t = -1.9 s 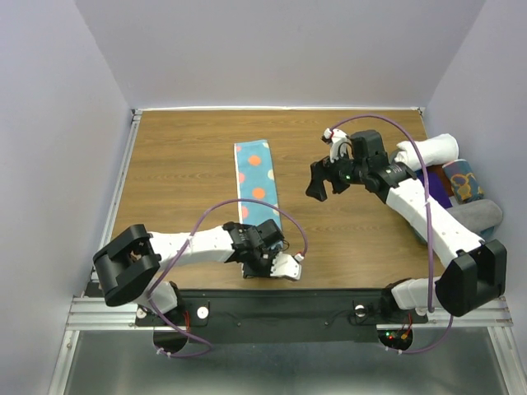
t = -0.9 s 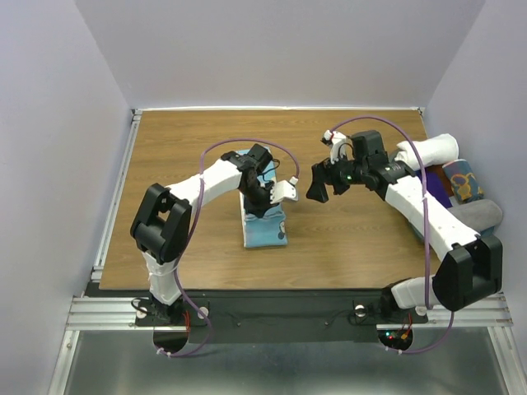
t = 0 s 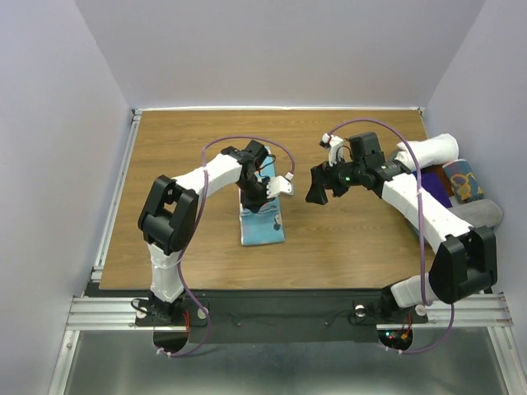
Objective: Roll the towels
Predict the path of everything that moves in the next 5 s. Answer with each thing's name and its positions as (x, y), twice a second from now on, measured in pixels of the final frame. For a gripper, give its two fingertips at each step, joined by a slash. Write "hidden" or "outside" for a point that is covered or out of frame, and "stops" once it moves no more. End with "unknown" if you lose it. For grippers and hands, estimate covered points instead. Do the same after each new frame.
light blue polka-dot towel: (259, 197) (259, 197) (259, 197) (260, 198) (261, 199) (263, 201) (264, 205) (265, 207) (265, 207) (265, 207) (267, 211)
robot's left gripper: (258, 212)/(258, 212) (258, 200)/(258, 205) (244, 188)/(246, 198) (244, 222)/(244, 240) (258, 229)/(256, 250) (260, 239)/(260, 244) (262, 255)/(262, 256) (263, 248)/(263, 249) (262, 249)/(262, 250) (262, 248)/(262, 249) (254, 223)/(254, 233)
robot's right gripper: (306, 198)/(323, 187) (305, 200)/(321, 189) (301, 207)/(306, 204) (263, 221)/(266, 219) (263, 233)/(266, 233) (268, 237)/(268, 237) (298, 191)/(310, 185) (312, 226)/(318, 210) (280, 251)/(284, 231) (268, 255)/(269, 242) (268, 256)/(268, 256)

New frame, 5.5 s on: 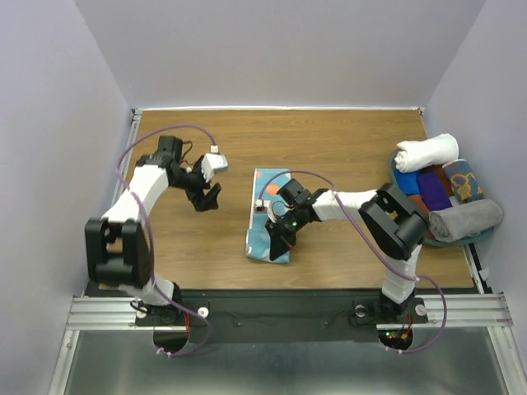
robot's left gripper: (211, 188)/(219, 207) (245, 234)/(239, 261) (264, 248)/(258, 263) (263, 253)/(262, 256) (265, 249)/(264, 252) (267, 247)/(267, 249) (262, 244)/(262, 245) (260, 241)/(260, 242) (251, 208)/(251, 218) (231, 204)/(233, 228) (264, 236)/(258, 259)
robot's right gripper: (270, 258)/(270, 258) (268, 257)/(268, 257) (268, 255)/(268, 255) (269, 250)/(271, 251) (294, 196)/(305, 187) (310, 224)/(319, 205) (281, 253)/(283, 229) (271, 245)/(271, 244) (284, 247)/(284, 246) (277, 254)/(277, 254) (278, 255)/(278, 255)

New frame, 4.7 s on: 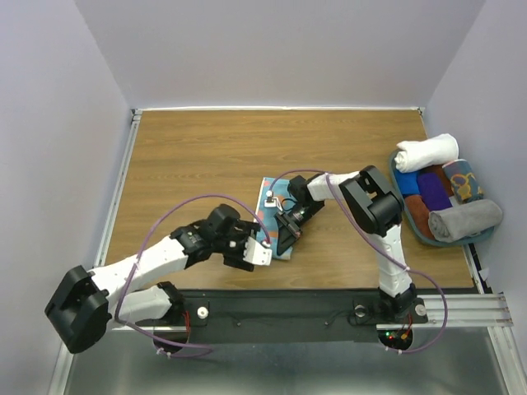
light blue polka-dot towel: (275, 219) (275, 219) (274, 216) (270, 214) (268, 214) (268, 218) (270, 223) (269, 228) (269, 231) (271, 225) (273, 221)
robot's left gripper: (252, 231)/(248, 256) (264, 242)/(261, 254) (265, 247)/(265, 249) (265, 242)/(264, 243) (264, 243)/(264, 244) (262, 243)/(262, 244) (239, 211)/(240, 220) (240, 219)/(240, 240) (259, 243)/(255, 262) (262, 246)/(262, 247) (265, 240)/(265, 242)
robot's right gripper: (278, 255)/(278, 255) (278, 254)/(278, 254) (287, 233)/(291, 234) (300, 213)/(309, 200) (279, 245)/(285, 221) (274, 241)/(275, 240) (276, 249)/(277, 247) (273, 255)/(273, 254) (274, 257)/(274, 257) (281, 241)/(285, 240) (299, 201)/(309, 190)

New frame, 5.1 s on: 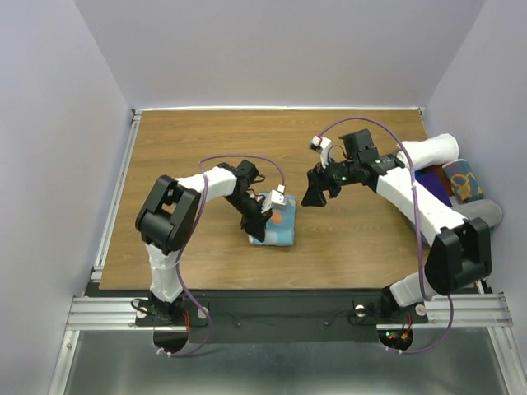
light blue polka-dot towel: (273, 221) (271, 224) (269, 226) (267, 231) (264, 239) (263, 242) stops
robot's left gripper: (265, 239)/(265, 241) (267, 240)/(267, 241) (264, 244)/(264, 244) (251, 215)/(253, 226) (215, 166)/(227, 191) (221, 187)/(231, 214) (252, 236)/(247, 263) (262, 245)/(259, 260) (265, 250)/(263, 257) (267, 247)/(265, 253) (266, 240)/(265, 243)
robot's right gripper: (301, 203)/(311, 190) (286, 238)/(292, 213) (278, 250)/(279, 240) (273, 252)/(273, 250) (269, 253)/(269, 251) (271, 258)/(271, 257) (272, 256)/(273, 256) (273, 256)/(274, 256) (279, 247)/(281, 247) (306, 199)/(316, 187) (312, 227)/(320, 211)

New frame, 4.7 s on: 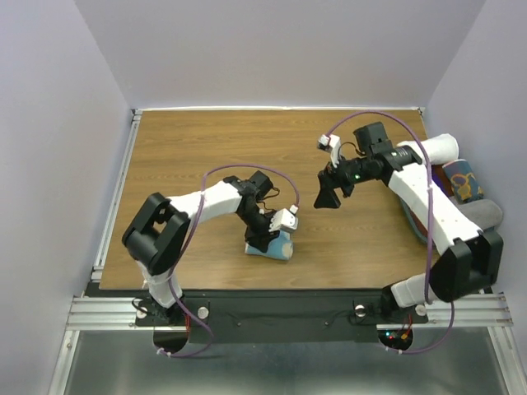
light blue polka-dot towel: (269, 245) (266, 240) (263, 235) (261, 233) (261, 232) (262, 231) (262, 233) (265, 233) (267, 230) (267, 226) hidden
robot's left gripper: (267, 246)/(266, 252) (263, 236)/(263, 239) (262, 235)/(262, 237) (258, 231)/(258, 235) (227, 200)/(230, 213) (242, 222)/(241, 242) (256, 222)/(254, 242) (258, 230)/(257, 237) (263, 226)/(262, 232) stops
robot's right gripper: (314, 204)/(323, 189) (296, 239)/(301, 219) (268, 248)/(270, 225) (266, 235)/(266, 235) (267, 233)/(267, 233) (267, 231)/(267, 231) (267, 235)/(267, 234) (274, 230)/(278, 220) (296, 205)/(308, 182) (283, 237)/(286, 212) (273, 242)/(275, 214)

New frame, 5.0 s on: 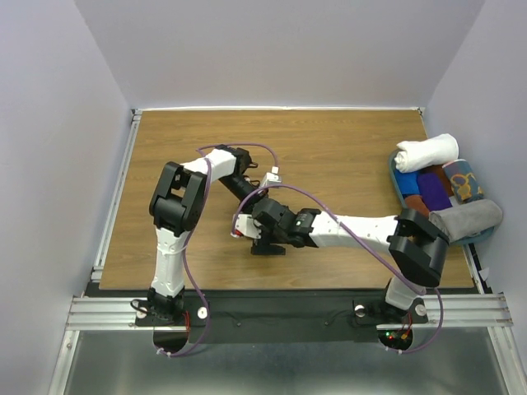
light blue polka-dot towel: hidden hidden hidden hidden (351, 189) (416, 173) (433, 180) (440, 184) stops
robot's left gripper: (263, 226)/(263, 229) (262, 228)/(262, 231) (258, 225)/(257, 232) (222, 195)/(225, 211) (229, 167)/(238, 188) (244, 177)/(252, 198) (246, 180)/(253, 200) (247, 182)/(254, 202) (247, 181)/(254, 202) (247, 182)/(255, 202) (228, 164)/(241, 179)
robot's right gripper: (272, 241)/(274, 213) (272, 242)/(273, 216) (272, 236)/(273, 227) (286, 239)/(288, 231) (339, 186)/(346, 182) (426, 177)/(435, 175) (438, 191)/(446, 190) (444, 193)/(452, 192) (437, 193)/(459, 190) (440, 180)/(463, 177) (374, 153)/(394, 146)

